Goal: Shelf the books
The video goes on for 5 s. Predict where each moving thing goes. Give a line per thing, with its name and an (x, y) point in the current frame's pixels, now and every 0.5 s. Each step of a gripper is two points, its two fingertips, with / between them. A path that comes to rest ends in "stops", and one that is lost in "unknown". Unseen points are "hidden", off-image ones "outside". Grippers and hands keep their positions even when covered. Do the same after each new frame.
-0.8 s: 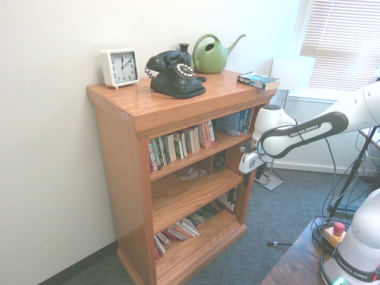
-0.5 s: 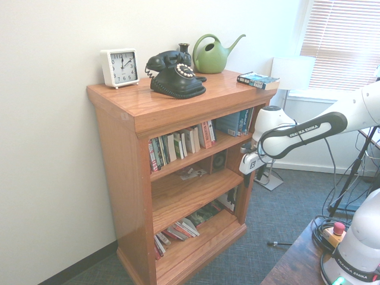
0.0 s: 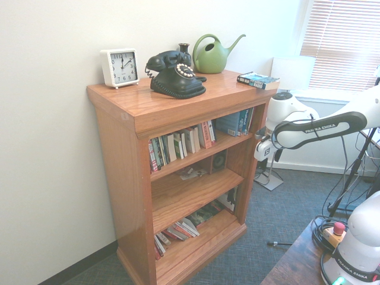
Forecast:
Franka robot gripper: (263, 169)/(277, 162) (288, 137)/(298, 128) (289, 120)/(296, 109) (284, 107)/(289, 94) (278, 95)/(281, 78) (273, 91)/(275, 74) (268, 89)/(270, 72) (264, 88)/(266, 72) (263, 85)/(264, 77) (266, 83)/(267, 76) (267, 85)/(269, 79)

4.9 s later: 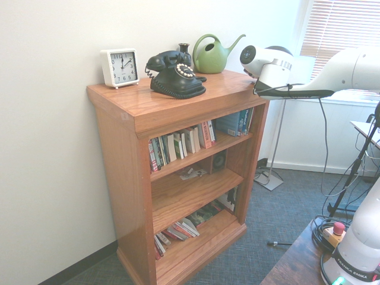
blue paperback book: (263, 75) (262, 99) (262, 124) (250, 130) (238, 134) (227, 132) (222, 129) (221, 127) stops
Franka robot gripper: (268, 80)/(270, 74) (265, 104)/(267, 99) (261, 129)/(265, 125) (250, 134)/(254, 131) (238, 138)/(242, 134) (228, 136)/(233, 132) (222, 133)/(226, 129) (220, 130)/(224, 127) (219, 131)/(223, 128) (218, 131)/(224, 126) (216, 130)/(224, 125)

